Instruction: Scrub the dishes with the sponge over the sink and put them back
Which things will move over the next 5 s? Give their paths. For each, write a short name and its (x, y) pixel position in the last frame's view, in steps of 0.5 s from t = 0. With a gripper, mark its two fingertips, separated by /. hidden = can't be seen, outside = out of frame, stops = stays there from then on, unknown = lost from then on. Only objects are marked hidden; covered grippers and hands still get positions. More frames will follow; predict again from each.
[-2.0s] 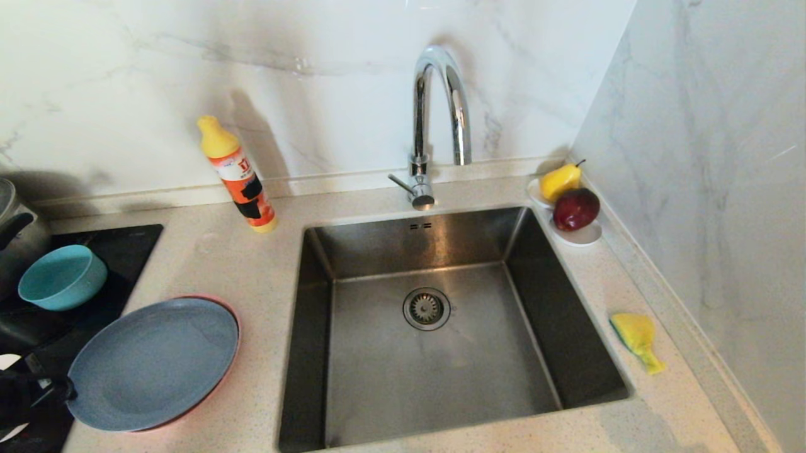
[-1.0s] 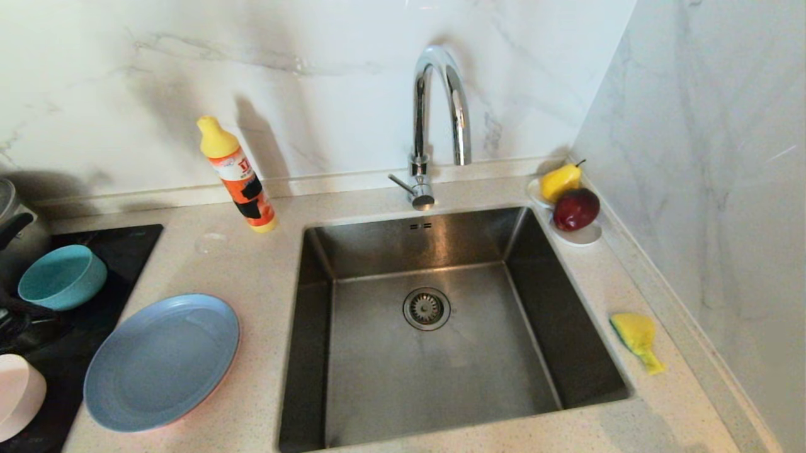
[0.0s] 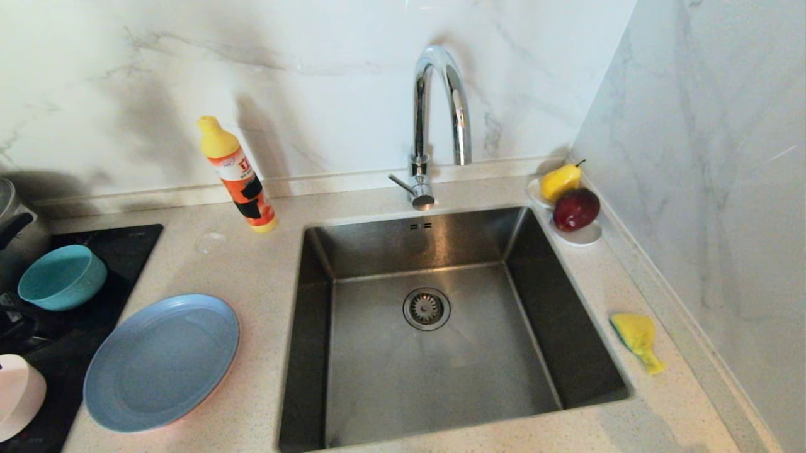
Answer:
pink bowl: (2, 398) (2, 398) (2, 398) (5, 391) (2, 385) (33, 364) (107, 358) (136, 351) stops
robot's left gripper: outside/(44, 337) (2, 383)/(69, 340) (12, 390)/(81, 345) (43, 365)/(51, 360) (30, 353)/(32, 352) (75, 320)/(76, 319) (157, 323)/(158, 322) (171, 327)/(183, 321) (139, 303)/(181, 273) (80, 253)/(81, 252) (48, 243)/(77, 226)

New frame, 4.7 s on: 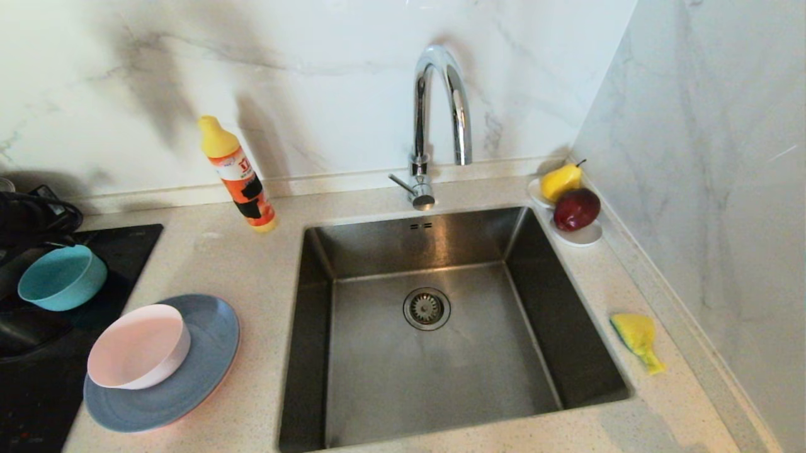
teal bowl: (63, 278) (63, 278) (63, 278) (63, 278) (63, 285) (53, 274) (60, 289) (65, 335) (67, 373) (86, 360) (106, 348)
robot's left gripper: (65, 245)/(65, 244) (52, 247)/(89, 224) (65, 263)/(113, 233) (77, 281)/(128, 249) (92, 268)/(105, 260) (82, 251)/(83, 250) (92, 245)/(93, 244) (115, 302)/(116, 301) (116, 342)/(118, 341) (135, 346)/(136, 346) (144, 317)/(145, 316)

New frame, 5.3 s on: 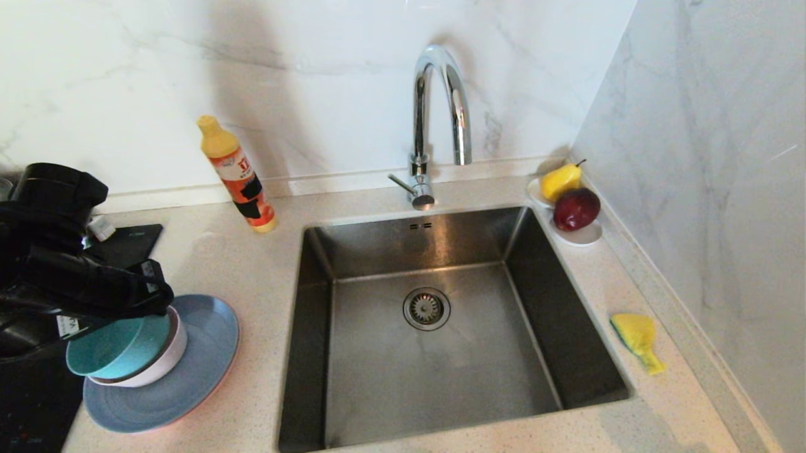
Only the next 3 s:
robot's left gripper: (156, 313)/(157, 312) (147, 308)/(170, 297) (127, 274)/(151, 264) (168, 202)/(169, 202) (21, 241)/(22, 242) outside outside

